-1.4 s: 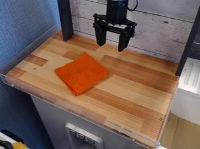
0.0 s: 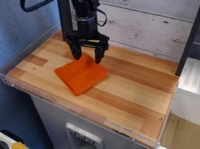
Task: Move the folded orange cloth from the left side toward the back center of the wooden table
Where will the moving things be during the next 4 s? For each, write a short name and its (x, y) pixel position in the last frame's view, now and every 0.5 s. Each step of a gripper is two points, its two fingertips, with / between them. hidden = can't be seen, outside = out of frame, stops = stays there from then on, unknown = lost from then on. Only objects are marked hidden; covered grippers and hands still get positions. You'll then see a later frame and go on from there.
folded orange cloth: (82, 74) (82, 74) (82, 74) (83, 74) (87, 73) (91, 73) (97, 72) (110, 62) (111, 63)
black robot gripper: (77, 60)/(97, 63) (80, 63)/(88, 64) (82, 67)/(85, 67) (85, 70)/(87, 70) (90, 71)/(93, 71) (96, 71)/(99, 72) (98, 65)/(105, 66) (91, 38)/(108, 42) (88, 25)/(106, 30)

